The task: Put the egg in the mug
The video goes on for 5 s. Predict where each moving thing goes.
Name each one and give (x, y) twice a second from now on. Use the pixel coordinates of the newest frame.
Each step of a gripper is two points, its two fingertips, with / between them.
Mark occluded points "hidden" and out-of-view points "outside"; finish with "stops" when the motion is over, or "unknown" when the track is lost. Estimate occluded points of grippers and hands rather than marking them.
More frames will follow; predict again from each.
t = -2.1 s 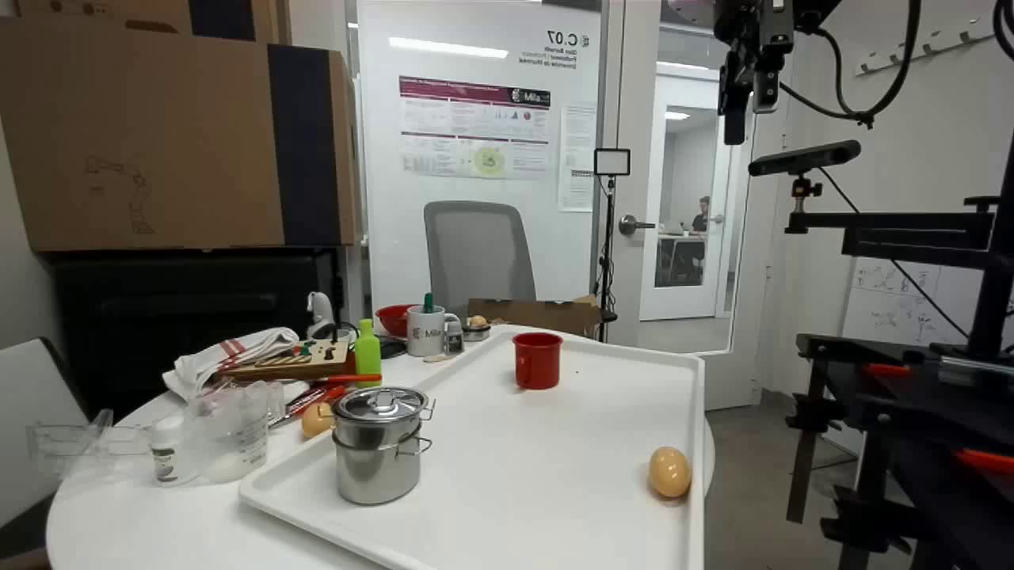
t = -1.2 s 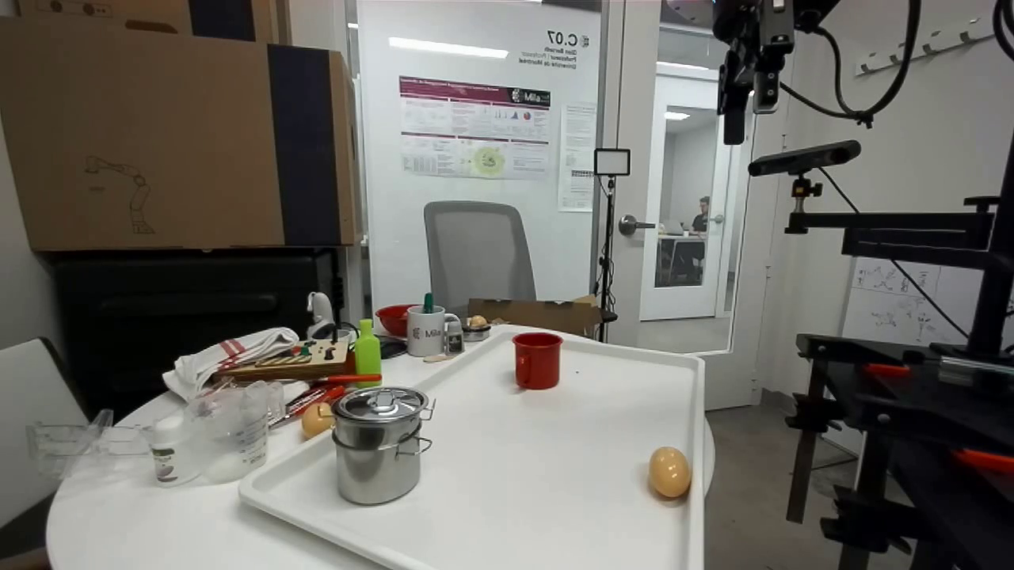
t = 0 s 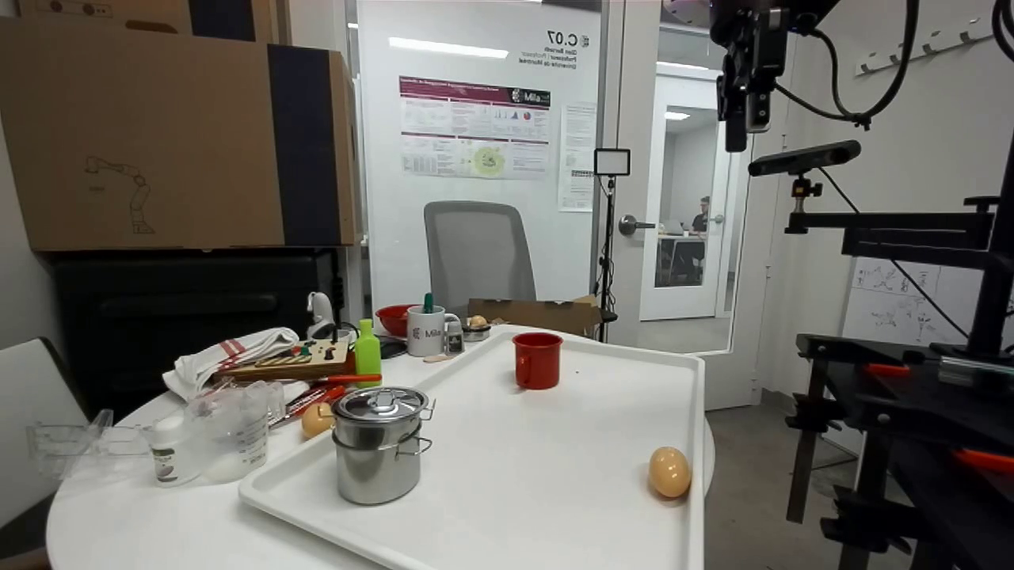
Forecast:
gripper: (736, 150)/(755, 131) (738, 150)/(753, 135) (739, 150)/(751, 139) (743, 148)/(747, 144) stops

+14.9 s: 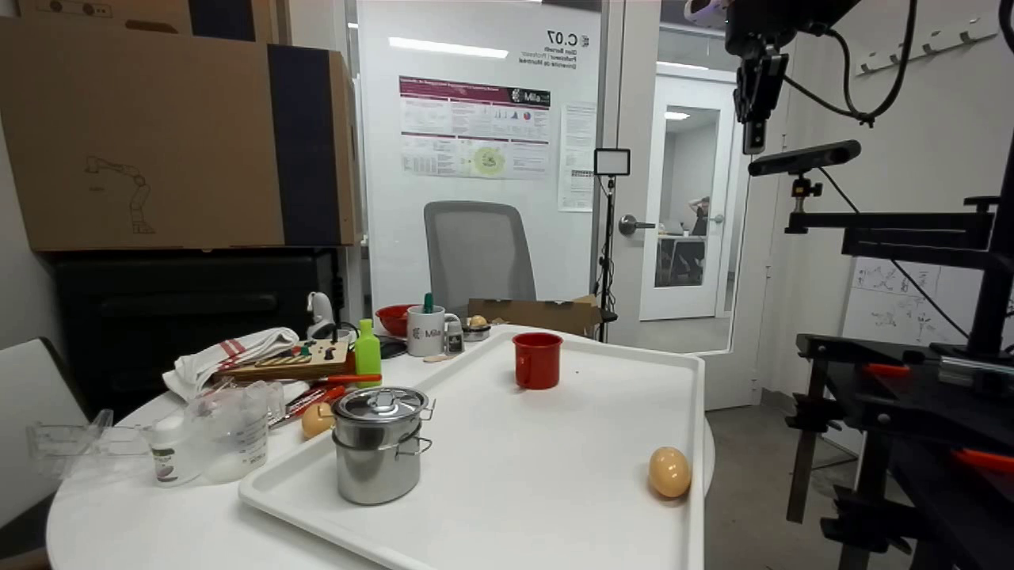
gripper: (752, 153)/(754, 152) (757, 156)/(760, 155) (760, 156)/(764, 155) (762, 156)/(766, 155) (766, 157)/(770, 155) (768, 156)/(772, 155) (765, 153)/(767, 152) (750, 155)/(753, 154) (737, 162)/(752, 157) (733, 152)/(756, 139) (736, 142)/(753, 128)

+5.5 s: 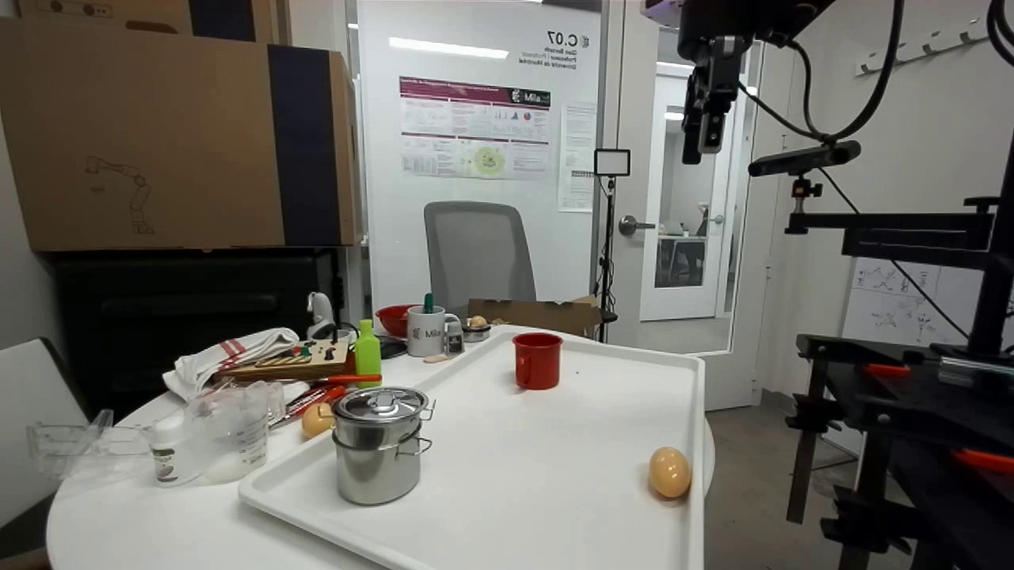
gripper: (691, 163)/(705, 153) (679, 175)/(693, 166) (676, 188)/(689, 183) (671, 234)/(684, 236) (653, 283)/(664, 289) (642, 296)/(654, 305) (642, 309)/(651, 320) (627, 354)/(635, 370) (621, 370)/(626, 387) (631, 399)/(630, 423) (646, 414)/(645, 445)

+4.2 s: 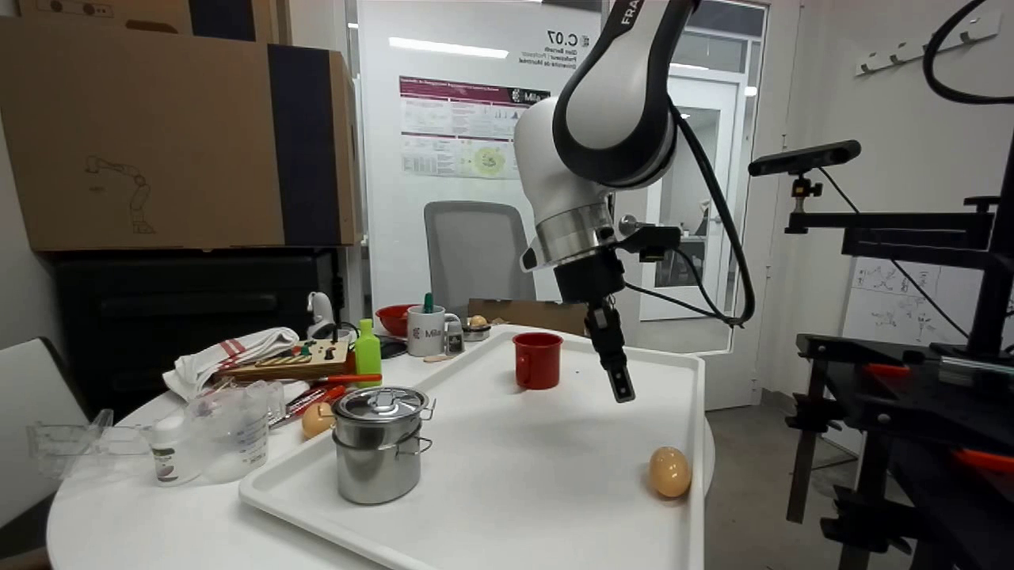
gripper: (622, 380)/(625, 400) (641, 408)/(639, 436) (645, 414)/(645, 445) (654, 425)/(650, 460) (671, 449)/(667, 493) (664, 457)/(662, 503) (660, 475)/(659, 498) (658, 459)/(656, 502) (659, 453)/(654, 502) (666, 451)/(659, 496) (665, 463)/(660, 491)

